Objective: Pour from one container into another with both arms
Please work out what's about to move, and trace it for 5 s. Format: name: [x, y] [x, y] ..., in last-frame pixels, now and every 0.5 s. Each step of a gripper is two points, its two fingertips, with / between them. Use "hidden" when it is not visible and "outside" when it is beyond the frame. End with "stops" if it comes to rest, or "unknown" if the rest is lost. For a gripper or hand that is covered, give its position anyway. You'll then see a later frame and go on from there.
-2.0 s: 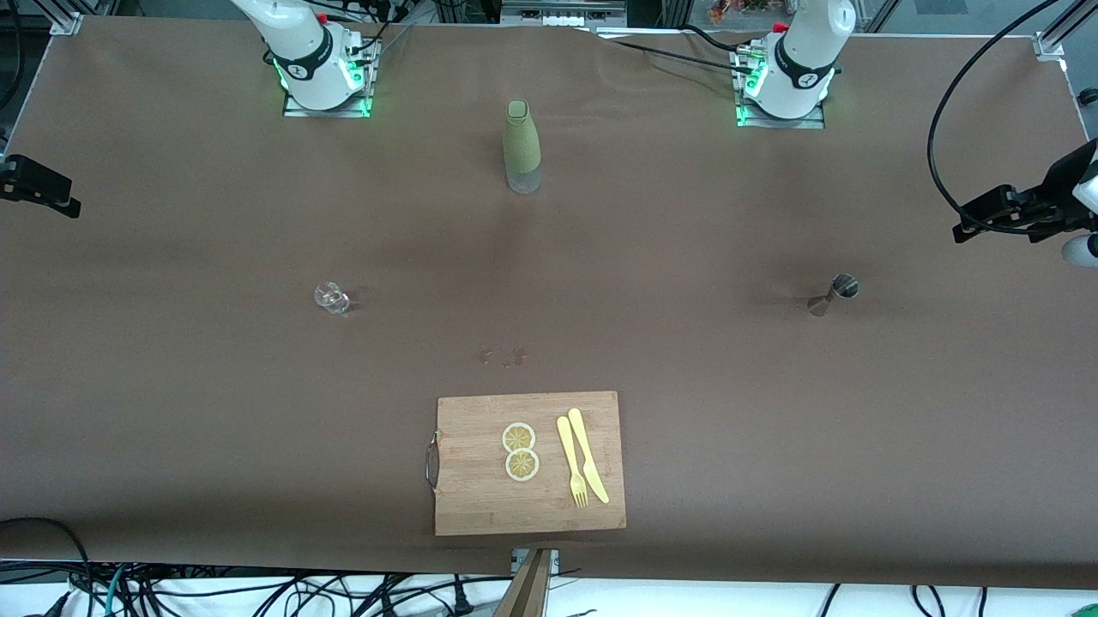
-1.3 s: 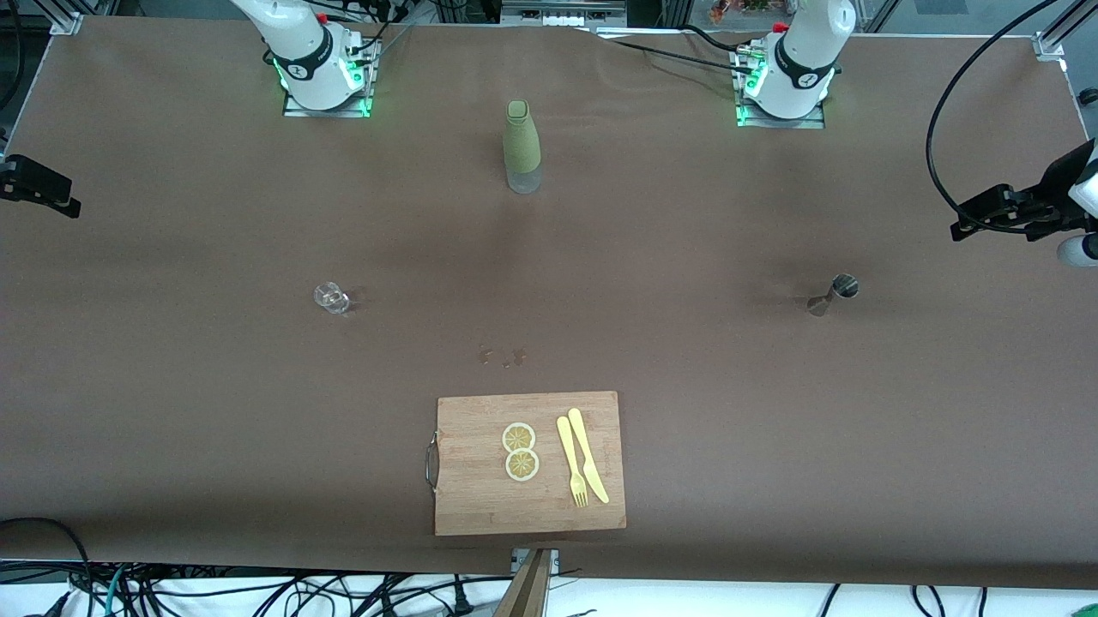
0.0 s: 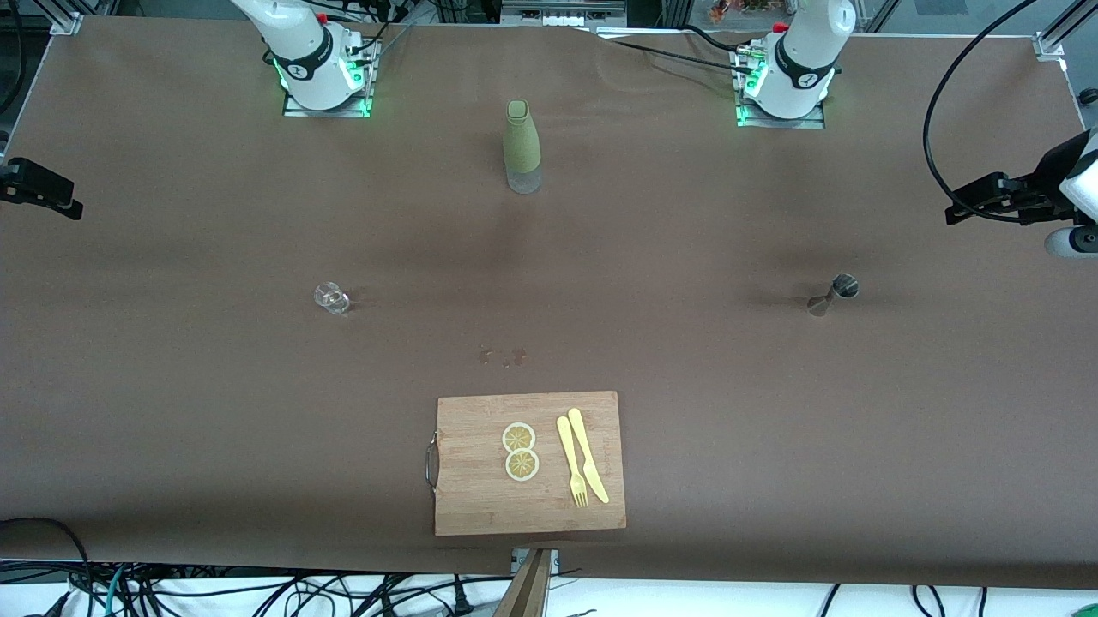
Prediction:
robot's left gripper: [949, 217]/[1017, 217] [943, 229]/[1008, 229] [947, 242]/[1007, 257] [943, 261]/[991, 291] [919, 277]/[949, 317] [902, 288]/[920, 333] [881, 299]/[896, 342] [860, 300]/[874, 341] [836, 289]/[847, 330] [821, 291]/[829, 328] [819, 295]/[825, 323]
robot's right gripper: outside/[76, 214] [27, 242]/[99, 240] [52, 255]/[120, 252] [92, 285]/[148, 264] [160, 318]/[192, 276] [234, 331]/[251, 286] [269, 324]/[284, 280] [293, 320]/[306, 278] [311, 325]/[325, 283] [327, 328]/[341, 287] [338, 331]/[352, 290]

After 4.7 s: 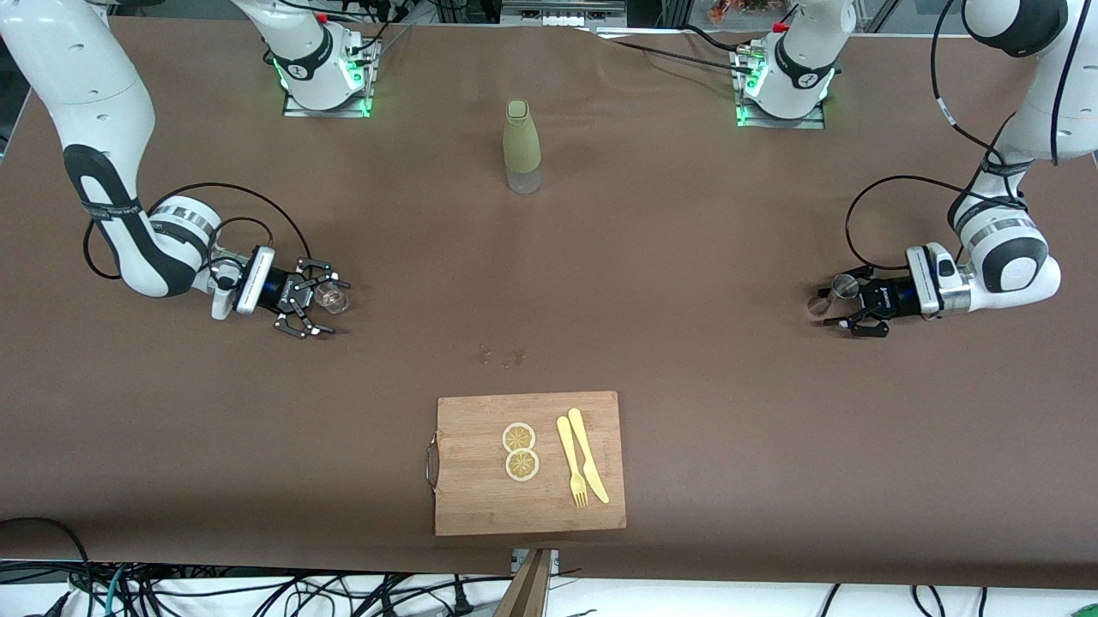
small clear glass cup: [333, 298] [334, 299] [334, 301] [332, 304] [329, 306] [326, 316] [321, 322] [314, 333] [314, 341] [324, 348] [336, 351]
metal jigger: [834, 295] [835, 298] [835, 300] [835, 300] [835, 300] [837, 298] [839, 295] [819, 304] [761, 326] [682, 329] [608, 318]
robot's left gripper: [819, 296]/[825, 324] [820, 295]/[826, 322] [827, 301]/[830, 311] [828, 301]/[830, 310] [827, 301]/[829, 311] [827, 300]/[830, 310] [834, 295]/[836, 305] [815, 302]/[817, 313] [752, 327]/[753, 338] [678, 326]/[678, 338] [586, 309]/[586, 321]
robot's right gripper: [334, 330]/[349, 288] [340, 330]/[355, 289] [352, 325]/[360, 299] [357, 316]/[359, 310] [355, 319]/[357, 313] [352, 328]/[354, 323] [350, 335]/[352, 329] [341, 346]/[343, 340] [343, 356]/[345, 349] [354, 360]/[356, 354] [365, 370]/[367, 364]

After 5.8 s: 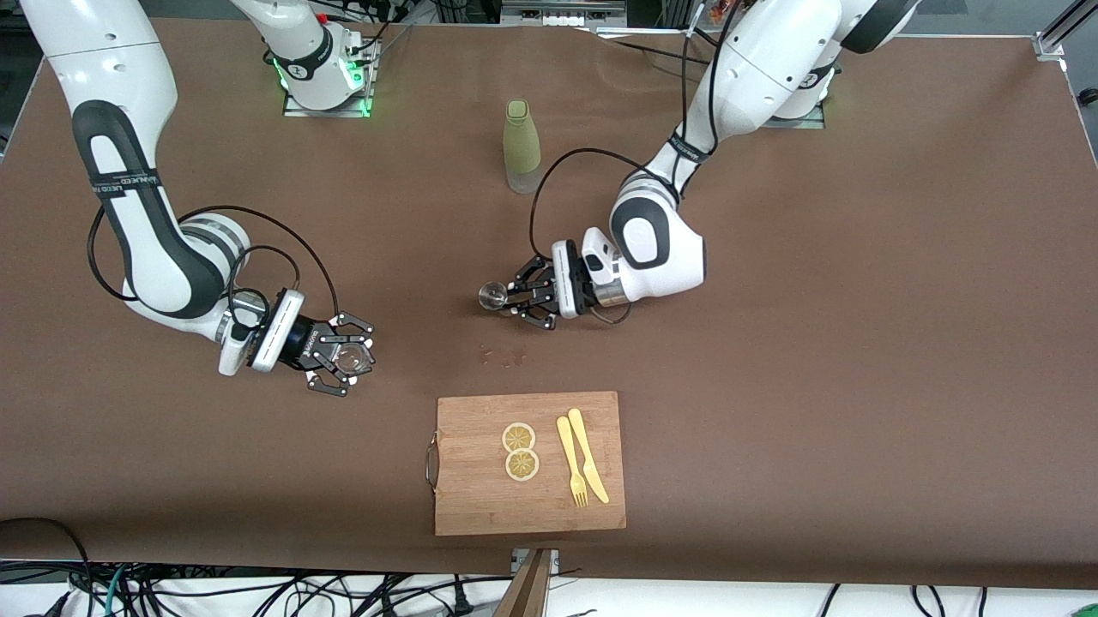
small clear glass cup: [353, 357] [362, 353] [369, 351] [382, 348] [392, 346] [401, 345] [401, 339] [401, 334] [401, 328] stops
metal jigger: [494, 300] [462, 311] [446, 328] [441, 336] stops
robot's left gripper: [497, 298]/[499, 309] [464, 305]/[467, 316] [450, 326]/[453, 337] [447, 335]/[450, 346] stops
robot's right gripper: [380, 373]/[383, 366] [389, 368]/[392, 362] [394, 366]/[396, 360] [407, 362]/[409, 356] [409, 362]/[411, 356] [422, 360]/[424, 354] [430, 349]/[432, 342] [428, 347]/[430, 340] [422, 343]/[424, 336] stops

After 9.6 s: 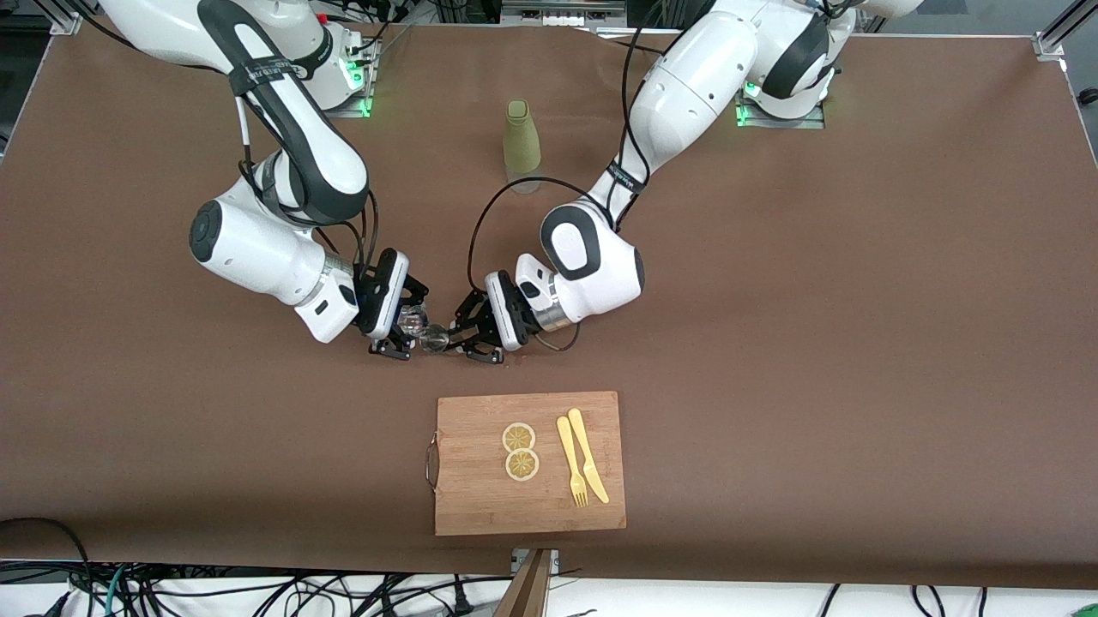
small clear glass cup: [412, 322] [404, 323] [390, 328] [362, 329] [338, 324] [328, 313] [329, 302] stops
metal jigger: [437, 339] [448, 346] [506, 370] [605, 361] [740, 324] [796, 300] [800, 292] [812, 290] stops
robot's left gripper: [441, 337]/[444, 348] [449, 342]/[451, 354] [499, 372]/[501, 383] [604, 359]/[603, 371] [737, 322]/[735, 333] [786, 299]/[784, 308] [795, 291]/[791, 300] [809, 289]/[805, 298] [812, 293]/[809, 303] [823, 285]/[812, 319] [893, 312]/[886, 351]
robot's right gripper: [427, 337]/[429, 331] [420, 339]/[422, 332] [414, 343]/[416, 336] [388, 343]/[389, 336] [367, 336]/[368, 329] [356, 320]/[356, 314] [358, 308]/[359, 302] stops

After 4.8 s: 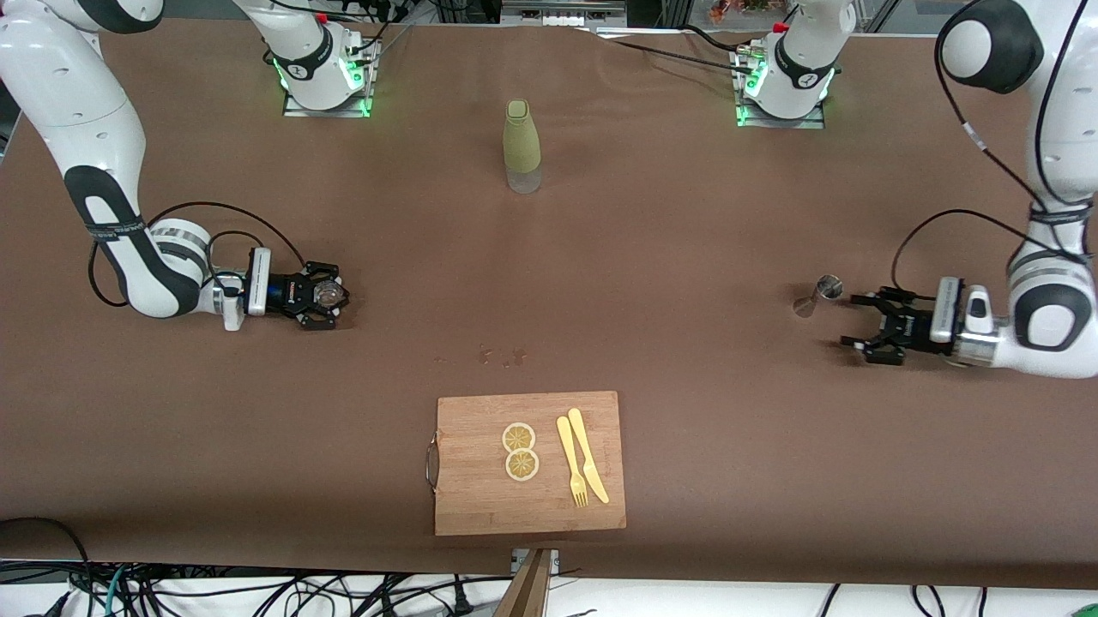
robot's left gripper: [850, 301]/[840, 339] [953, 307]/[949, 352] [1025, 250]/[1036, 309] [1021, 210]/[1067, 266] [973, 194]/[1033, 234] [927, 180]/[994, 200] [943, 189]/[1012, 198] [956, 192]/[1029, 188] stops
robot's right gripper: [355, 301]/[356, 295] [353, 304]/[354, 296] [341, 318]/[344, 284] [328, 322]/[334, 280] [291, 328]/[298, 286] [235, 346]/[246, 299] [208, 361]/[226, 310] [229, 345]/[269, 307] [225, 331]/[278, 305] [133, 335]/[194, 316] outside/[57, 229]

